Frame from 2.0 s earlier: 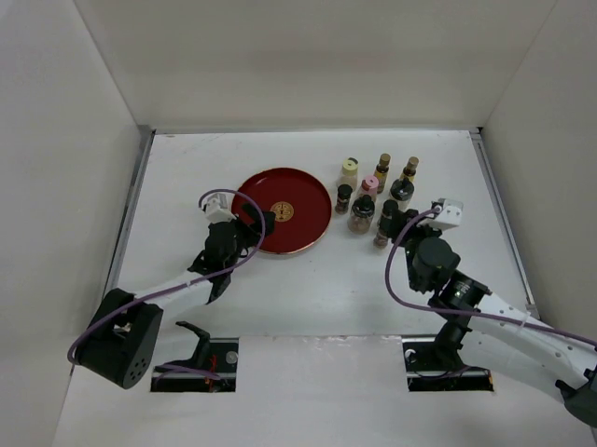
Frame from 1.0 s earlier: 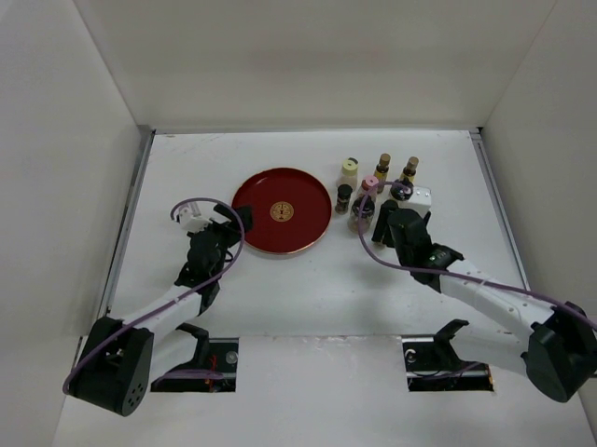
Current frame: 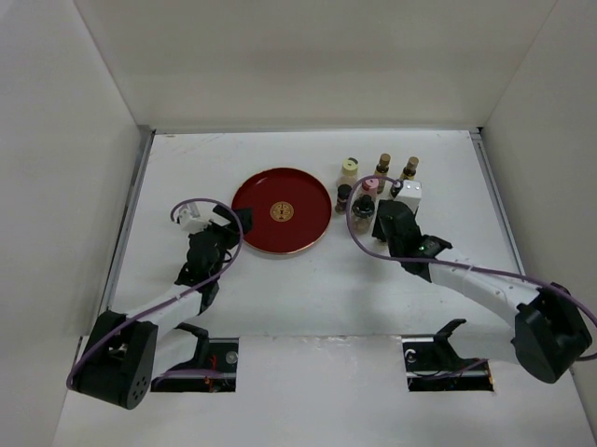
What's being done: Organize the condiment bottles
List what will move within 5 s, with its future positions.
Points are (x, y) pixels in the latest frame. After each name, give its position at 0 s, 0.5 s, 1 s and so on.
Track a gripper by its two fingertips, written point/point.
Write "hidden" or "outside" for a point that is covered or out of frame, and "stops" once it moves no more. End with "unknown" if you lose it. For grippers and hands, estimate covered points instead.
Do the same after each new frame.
small black-capped spice jar: (383, 232) (316, 210) (258, 191) (244, 195) stops
wide jar of brown seasoning: (361, 214) hidden (361, 214) (361, 214) (361, 214) (361, 214) (361, 214) (361, 214) (361, 214) (353, 209) (289, 190)
robot's left gripper: (230, 223)/(249, 208) (213, 228)/(228, 209) (207, 231)/(221, 211) (209, 232)/(223, 212) stops
robot's right gripper: (379, 220)/(394, 222) (308, 199)/(323, 197) (246, 179)/(260, 176) (236, 188)/(249, 184) (234, 192)/(255, 186) (267, 164)/(282, 161) (354, 200)/(379, 199) (352, 205)/(377, 204) (353, 205)/(376, 204) (354, 202)/(375, 201) (280, 179)/(300, 175)

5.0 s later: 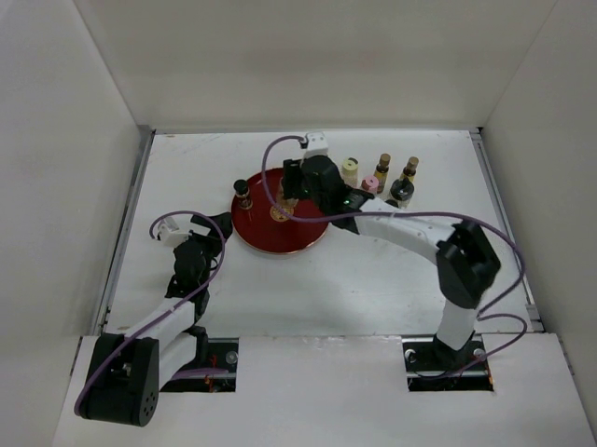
wide jar of brown seasoning: (289, 190) (269, 183) (262, 178) stops
small black-capped spice jar: hidden (343, 198) (343, 198) (343, 198) (343, 198) (342, 198) (321, 185) (292, 178) (285, 178) stops
robot's right gripper: (284, 180)/(304, 176) (256, 173)/(275, 169) (255, 174)/(280, 169) (307, 163)/(318, 162) (332, 178)/(355, 178) (334, 189)/(350, 189) (317, 174)/(331, 172) (283, 169)/(297, 167) (278, 170)/(291, 168) (275, 177)/(298, 173) (354, 178)/(358, 179)

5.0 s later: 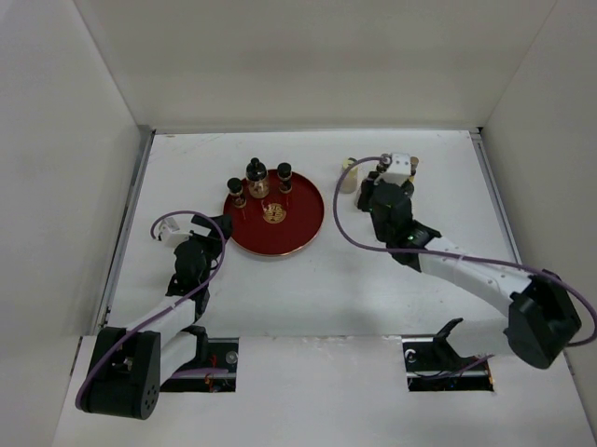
small black-capped spice jar: hidden (388, 214) (388, 214) (373, 210) (341, 200) (260, 209) (244, 217) stops
robot's left gripper: (214, 234)/(228, 214) (215, 234)/(229, 215) (215, 235)/(230, 215) (215, 235)/(229, 215) (206, 232)/(218, 212) (205, 235)/(216, 214) (205, 236)/(216, 214) (206, 237)/(217, 215) (205, 235)/(216, 214) (208, 237)/(219, 215) (209, 238)/(221, 216)
robot's right gripper: (362, 182)/(366, 183) (380, 205)/(406, 211) (380, 205)/(401, 210) (383, 201)/(397, 204) (333, 185)/(348, 185) (250, 199)/(264, 195) (235, 208)/(248, 203) (228, 215)/(251, 206) (274, 180)/(288, 176) (399, 174)/(423, 182) (389, 184)/(416, 192)

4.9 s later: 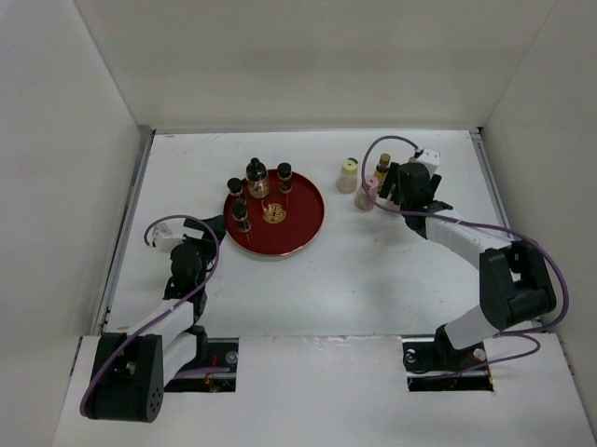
wide jar of white seasoning: (399, 197) (399, 197) (395, 197) (318, 202) (271, 205) stops
pink-capped shaker: (367, 193) (367, 193) (367, 193) (367, 193) (367, 193) (367, 193) (367, 193) (367, 193) (368, 193) (333, 185) (311, 187)
robot's right gripper: (389, 185)/(416, 193) (393, 189)/(414, 195) (388, 177)/(413, 182) (279, 184)/(301, 178) (259, 203)/(279, 196) (258, 193)/(286, 184) (357, 165)/(372, 167) (360, 182)/(383, 185) (364, 179)/(379, 181) (336, 171)/(352, 171) (304, 178)/(319, 177)

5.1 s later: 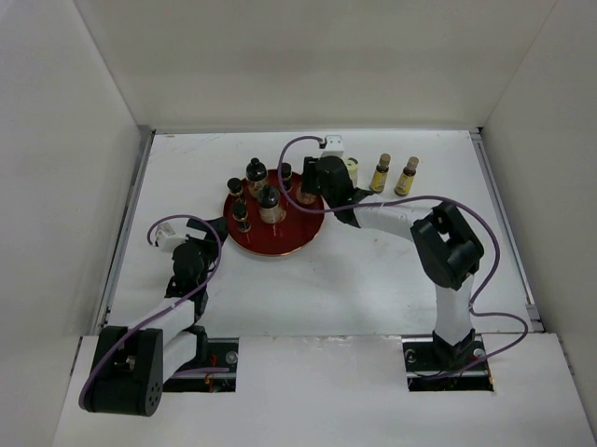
yellow-capped shaker: (348, 175) (348, 175) (348, 175) (348, 175) (349, 175) (351, 174) (351, 174) (345, 175) (295, 213) (271, 230) (267, 233)
robot's right gripper: (302, 176)/(318, 175) (298, 177)/(321, 175) (334, 151)/(357, 154) (337, 156)/(358, 157) (341, 157)/(363, 158) (344, 154)/(366, 155) (347, 166)/(362, 166) (337, 162)/(354, 161) (294, 192)/(311, 187) (261, 227)/(276, 220) (256, 227)/(279, 217)

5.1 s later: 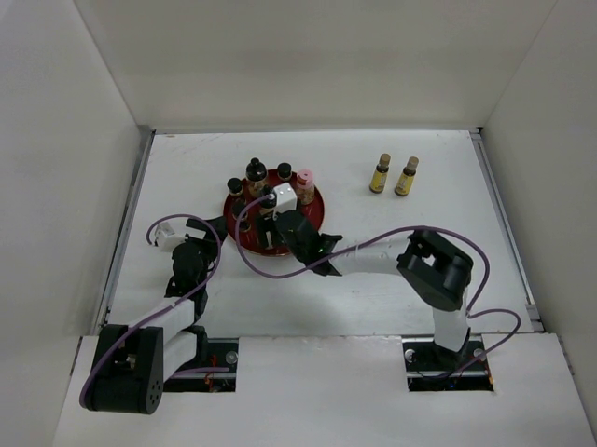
yellow-labelled sauce bottle: (380, 174) (380, 174) (380, 174) (380, 174) (382, 175) (341, 183) (307, 197) (294, 195) stops
robot's right gripper: (257, 227)/(281, 217) (321, 183)/(330, 182) (375, 156)/(395, 160) (376, 156)/(390, 158) (382, 160)/(392, 161) (340, 166)/(350, 165) (291, 189)/(301, 186) (286, 183)/(296, 180) (280, 182)/(301, 175) (384, 141)/(390, 142) (406, 154)/(428, 160)

